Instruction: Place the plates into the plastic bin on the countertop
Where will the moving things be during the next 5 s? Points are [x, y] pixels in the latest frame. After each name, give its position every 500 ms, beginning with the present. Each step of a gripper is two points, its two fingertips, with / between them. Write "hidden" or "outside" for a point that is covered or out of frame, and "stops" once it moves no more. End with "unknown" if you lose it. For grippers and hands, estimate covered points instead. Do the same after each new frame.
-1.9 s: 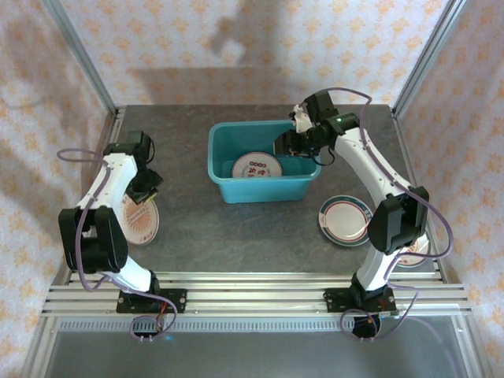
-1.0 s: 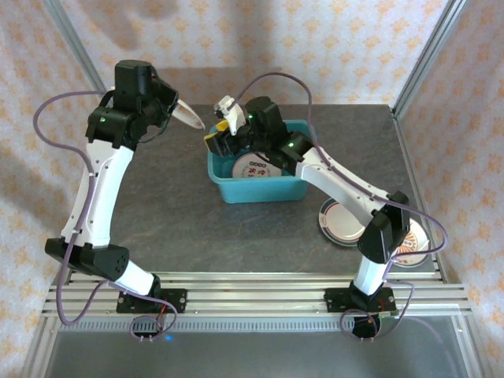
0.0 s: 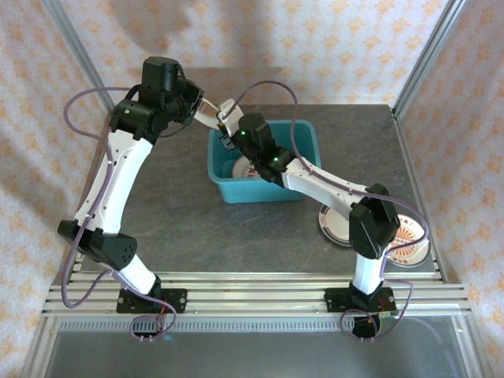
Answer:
orange sunburst plate: [207, 113] [239, 98] [261, 125] [258, 156] [258, 163] [258, 169] [257, 169] hidden [257, 169] stops
robot's left gripper: [197, 96]/[198, 93] [190, 94]/[203, 73] [170, 110]/[186, 93] [173, 121]/[191, 107] [185, 133]/[203, 122] [191, 137]/[209, 127] [210, 136]/[230, 130] [254, 166]/[276, 166] [291, 215]/[312, 218] [306, 226]/[325, 226] [312, 225]/[329, 223]
robot's right gripper: [222, 121]/[224, 120] [255, 114]/[256, 114] [278, 137]/[279, 137] [274, 168]/[275, 168] [277, 176]/[278, 176] [277, 177]/[288, 180] [287, 140]/[303, 142] [341, 138]/[356, 145] [368, 146]/[383, 155] [366, 152]/[381, 160] [367, 153]/[383, 161]

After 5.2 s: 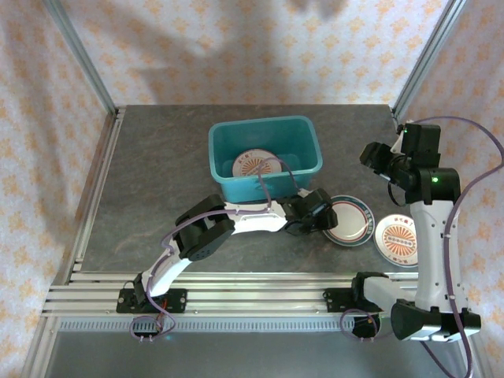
green and red rimmed plate: [347, 220] [349, 220] [343, 197] [336, 173] [330, 149] [308, 151] [285, 154] [263, 157] [265, 161] stops
robot's left gripper: [317, 224]/[332, 221] [324, 223]/[333, 221] [326, 222]/[327, 222] [323, 202]/[324, 202] [302, 149]/[302, 149] [240, 128]/[240, 128] [246, 145]/[246, 145] [243, 156]/[243, 156] [246, 162]/[246, 162] [244, 163]/[244, 163] [239, 168]/[247, 166]
robot's right gripper: [368, 154]/[384, 162] [366, 157]/[382, 165] [365, 159]/[381, 166] [368, 151]/[384, 159] [376, 140]/[391, 148] [364, 137]/[377, 145] [357, 136]/[370, 143] [353, 136]/[367, 143] [352, 138]/[365, 145] [349, 140]/[362, 147] [348, 141]/[361, 148]

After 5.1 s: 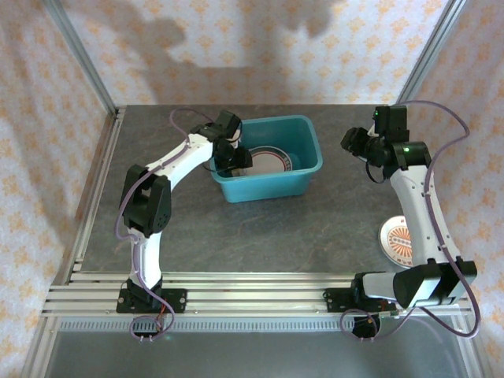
robot's left gripper: [238, 168]/[248, 166] [236, 138]/[252, 136] [287, 155]/[304, 157] [324, 197]/[340, 201] [351, 223]/[367, 225] [368, 233]/[383, 234] [374, 233]/[389, 234] [376, 235]/[391, 235] [378, 236]/[392, 235] [380, 239]/[387, 238] [381, 240]/[383, 240]
robot's right gripper: [348, 141]/[361, 148] [349, 141]/[363, 149] [372, 102]/[389, 111] [373, 107]/[390, 115] [346, 111]/[361, 117] [336, 134]/[350, 139] [335, 143]/[349, 147] [334, 142]/[348, 146] [335, 145]/[349, 149] [334, 147]/[347, 151] [333, 149]/[347, 153]

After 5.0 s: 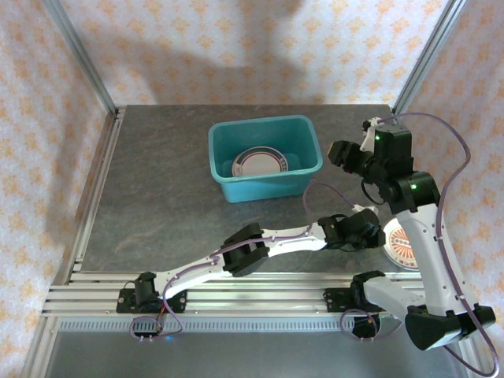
orange sunburst plate: [409, 243] [402, 244] [390, 230] [380, 227] [344, 184] [308, 141] [286, 135] [272, 153] [265, 162] [259, 164] [257, 165]
robot's left gripper: [381, 240]/[383, 240] [375, 239]/[375, 239] [369, 220]/[369, 220] [362, 214]/[362, 214] [361, 185]/[362, 185] [311, 135]/[312, 135] [254, 129]/[254, 129] [244, 153]/[244, 153] [242, 159]/[247, 156] [223, 150]/[251, 147] [128, 201]/[158, 194]
robot's right gripper: [333, 149]/[347, 153] [334, 148]/[347, 152] [341, 136]/[355, 141] [352, 132]/[366, 137] [357, 128]/[372, 133] [360, 122]/[375, 128] [352, 128]/[366, 134] [340, 132]/[355, 137] [337, 148]/[353, 153] [341, 161]/[370, 171] [342, 186]/[369, 192]

